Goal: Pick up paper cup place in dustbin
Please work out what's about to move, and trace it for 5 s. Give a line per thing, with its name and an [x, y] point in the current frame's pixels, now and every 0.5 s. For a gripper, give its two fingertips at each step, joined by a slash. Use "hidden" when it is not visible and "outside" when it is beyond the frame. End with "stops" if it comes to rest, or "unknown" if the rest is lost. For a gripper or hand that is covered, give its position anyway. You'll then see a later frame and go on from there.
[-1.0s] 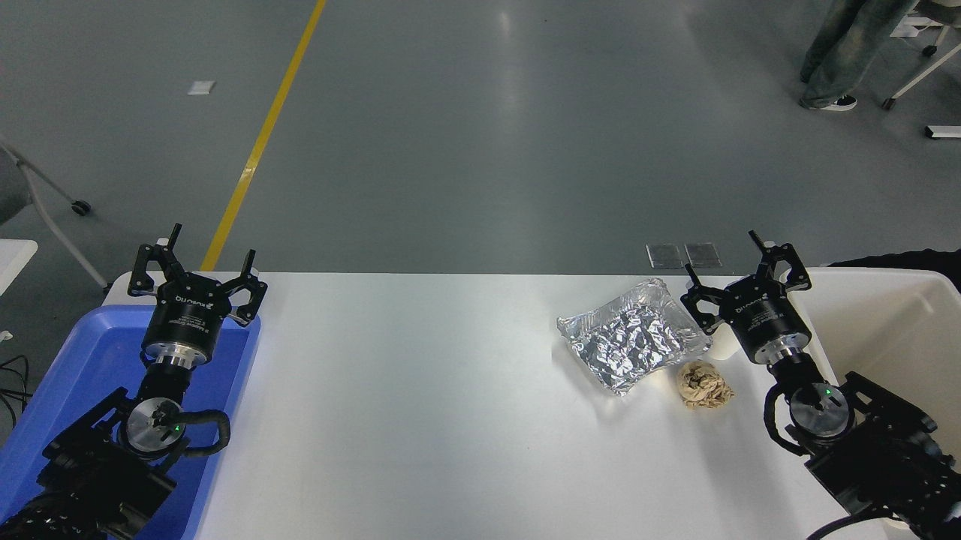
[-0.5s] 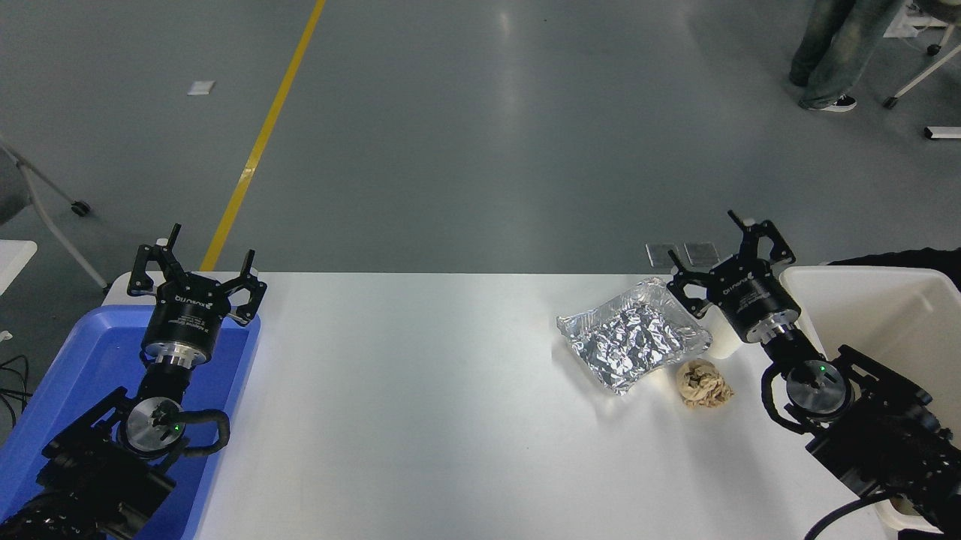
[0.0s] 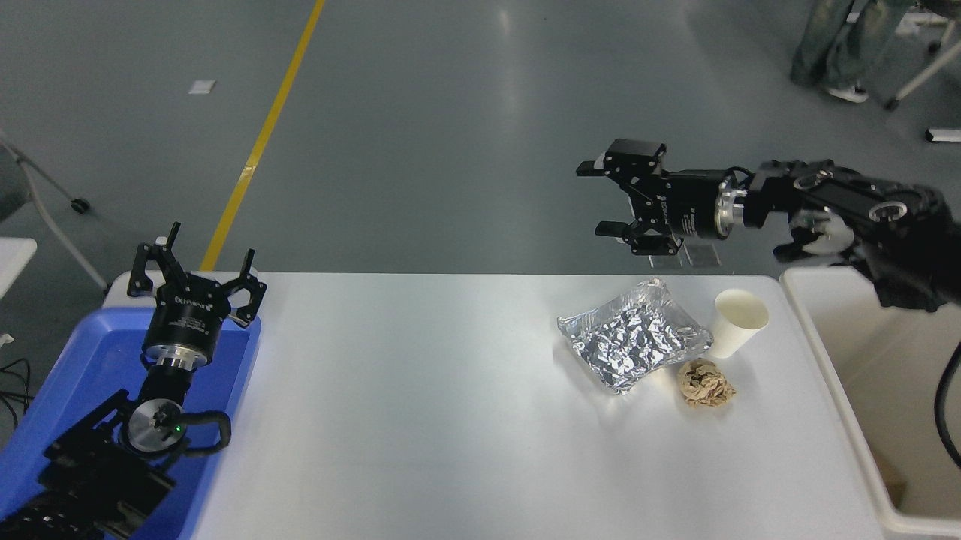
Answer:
white paper cup: [736, 322] [736, 322] [736, 322] [736, 322] [736, 322] [736, 322] [736, 322] [733, 324] [749, 300] [754, 250] [795, 239]
robot's right gripper: [587, 165]/[600, 223] [581, 246]/[643, 256] [663, 329]/[741, 320] [706, 320]/[787, 310] [749, 287]/[815, 280] [742, 289]/[803, 287] [754, 317]/[778, 317] [759, 323]/[759, 323] [776, 293]/[776, 293] [789, 237]/[789, 237] [831, 222]/[831, 222]

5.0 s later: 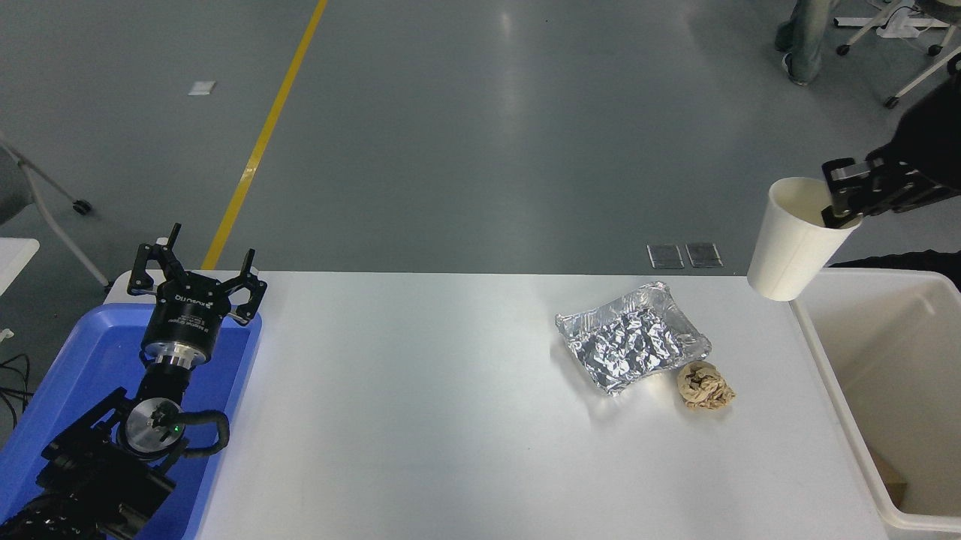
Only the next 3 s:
white paper cup: [796, 239] hidden [907, 361] [888, 389] hidden hidden hidden
robot's right gripper: [835, 221]/[835, 221] outside [949, 363]/[949, 363] [892, 384]/outside [912, 336]/outside [819, 227]/[893, 227] [695, 270]/[768, 266]

